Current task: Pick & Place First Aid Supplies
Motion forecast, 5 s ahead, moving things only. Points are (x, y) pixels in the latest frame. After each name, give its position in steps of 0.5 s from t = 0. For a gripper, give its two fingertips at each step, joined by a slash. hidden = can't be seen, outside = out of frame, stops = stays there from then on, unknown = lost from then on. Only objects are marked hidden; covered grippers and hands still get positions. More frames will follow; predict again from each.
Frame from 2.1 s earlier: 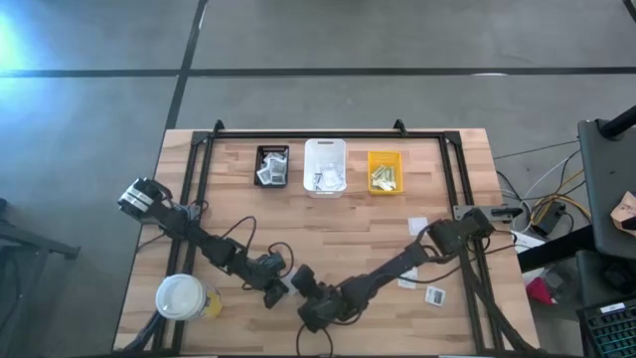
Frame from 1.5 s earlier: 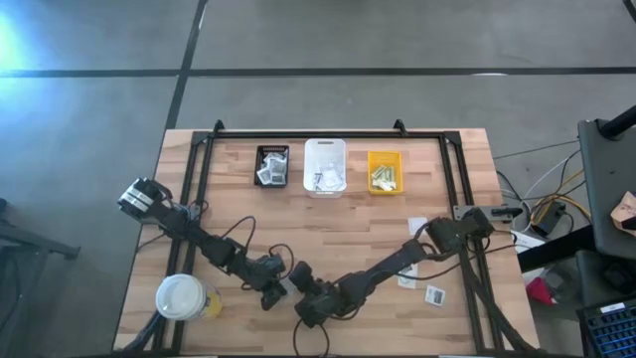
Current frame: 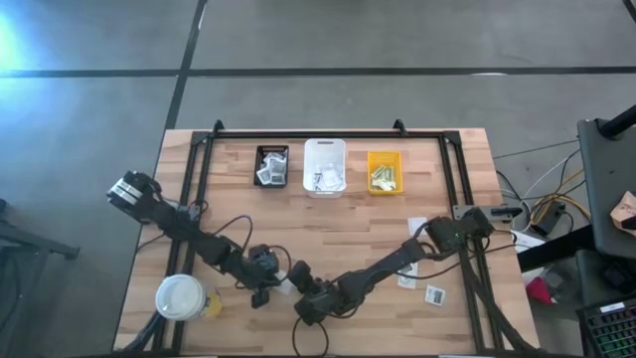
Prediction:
robot's right gripper: (295, 282)/(295, 282) (296, 284)/(296, 284) (296, 286)/(295, 286) (302, 292)/(298, 290) (301, 289)/(298, 288) (304, 299)/(301, 297) (305, 305)/(303, 303) (301, 298)/(299, 296) (294, 289)/(293, 286) (294, 292)/(292, 289) (293, 314)/(292, 311)

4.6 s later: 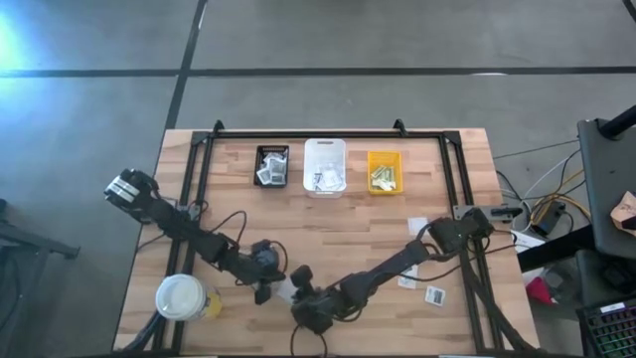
robot's left gripper: (286, 278)/(286, 278) (286, 277)/(286, 277) (283, 281)/(283, 281) (280, 284)/(280, 284) (282, 292)/(282, 292) (282, 296)/(282, 296) (283, 293)/(282, 298) (285, 294)/(284, 301) (286, 293)/(285, 299) (286, 297)/(285, 303) (291, 287)/(292, 291)
robot's right gripper: (294, 299)/(292, 295) (293, 315)/(292, 311) (294, 295)/(294, 291) (297, 289)/(297, 285) (298, 285)/(298, 281) (298, 285)/(298, 281) (298, 285)/(298, 281) (298, 285)/(298, 281) (298, 286)/(298, 282) (297, 291)/(297, 287) (294, 291)/(294, 288)

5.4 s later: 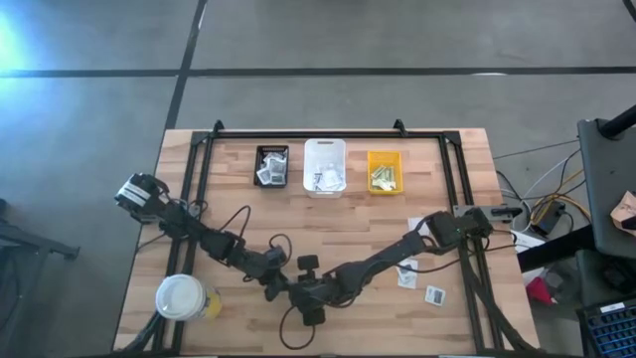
white gauze packet: (288, 289) (289, 290) (290, 284) (297, 248) (303, 212) (313, 185) (326, 164) (326, 170) (326, 173) stops
robot's left gripper: (291, 286)/(293, 289) (291, 287)/(291, 287) (288, 284)/(288, 284) (290, 265)/(290, 265) (297, 220)/(297, 220) (308, 182)/(308, 182) (322, 165)/(322, 165) (322, 168)/(322, 168) (322, 168)/(322, 169) (322, 154)/(324, 158) (326, 173)/(326, 178)
robot's right gripper: (295, 292)/(294, 288) (295, 291)/(295, 287) (313, 284)/(313, 274) (338, 260)/(338, 252) (364, 241)/(365, 236) (380, 226)/(381, 224) (386, 220)/(387, 218) (386, 210)/(387, 209) (386, 207)/(388, 206) (387, 212)/(388, 210) (388, 219)/(390, 218)

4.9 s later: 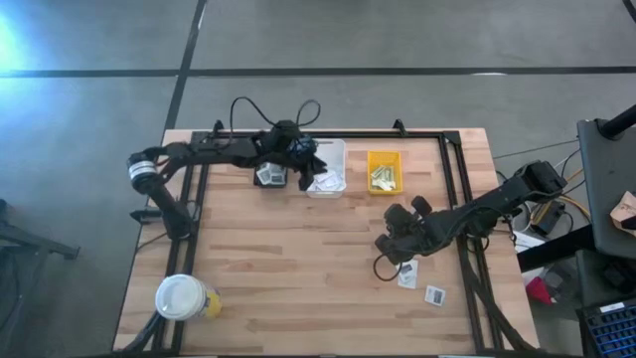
small printed wipe packet: (406, 270) (406, 270) (406, 270) (406, 273) (394, 270) (375, 256) (361, 246) (361, 245) (363, 245) (362, 245) (356, 246)
long white packet: (407, 276) (407, 276) (407, 276) (406, 277) (394, 273) (376, 260) (363, 250) (363, 249) (364, 249) (364, 249) (371, 246)
robot's left gripper: (325, 165)/(326, 169) (327, 209)/(326, 214) (328, 234)/(327, 240) (328, 242)/(327, 248) (320, 243)/(320, 248) (320, 242)/(320, 248) (326, 241)/(325, 247) (341, 244)/(341, 250) (354, 245)/(354, 246) (358, 243)/(358, 243) (350, 242)/(350, 242)
robot's right gripper: (388, 219)/(389, 217) (393, 240)/(394, 239) (402, 274)/(404, 273) (405, 285)/(406, 284) (392, 281)/(394, 280) (370, 270)/(371, 269) (358, 260)/(359, 259) (357, 263)/(358, 261) (365, 265)/(365, 263) (365, 263)/(366, 262) (372, 262)/(373, 260)

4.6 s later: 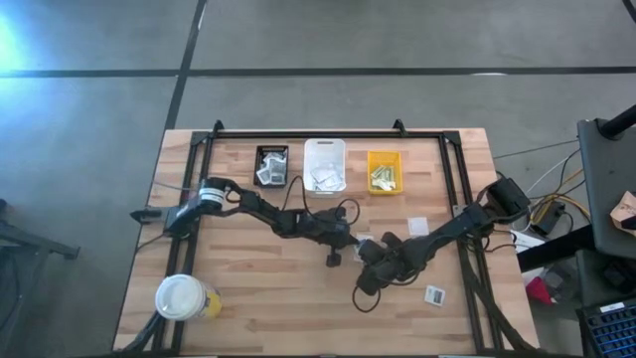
small printed wipe packet: (362, 245) (354, 246) (347, 248) (341, 250) (340, 255) (340, 259) (341, 262) stops
long white packet: (364, 249) (373, 245) (382, 242) (390, 240) stops
robot's left gripper: (357, 243)/(357, 243) (348, 240)/(348, 240) (336, 243)/(336, 243) (331, 250)/(331, 250) (329, 257)/(329, 257) (329, 257)/(329, 257) (333, 261)/(333, 261) (333, 262)/(333, 262) stops
robot's right gripper: (366, 263)/(366, 262) (375, 261)/(376, 260) (392, 255)/(394, 253) (385, 259)/(386, 257) (368, 267)/(367, 265) (359, 273)/(356, 266) (353, 270)/(349, 265) (349, 267)/(345, 262) (347, 264)/(344, 260) (342, 265)/(340, 262) (340, 266)/(340, 265)

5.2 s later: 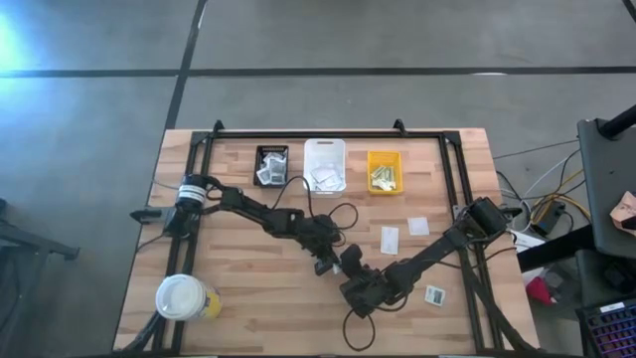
small printed wipe packet: (341, 265) (346, 262) (349, 246) (334, 235) (320, 232) (317, 230) (318, 229) (310, 210) (285, 171) (275, 165) (275, 166)
robot's left gripper: (338, 261)/(338, 261) (330, 246)/(330, 246) (317, 236)/(317, 236) (312, 234)/(312, 234) (315, 229)/(313, 238) (317, 226)/(316, 233) (316, 227)/(316, 227) (309, 212)/(309, 212) (286, 170)/(286, 170) (273, 168)/(273, 168) (272, 169)/(272, 169)
robot's right gripper: (340, 267)/(340, 267) (345, 263)/(345, 263) (349, 247)/(349, 247) (337, 237)/(337, 237) (324, 233)/(324, 233) (320, 231)/(320, 231) (320, 231)/(320, 230) (331, 223)/(333, 214) (340, 222)/(343, 214) (341, 222)/(343, 215) (342, 235)/(344, 227)

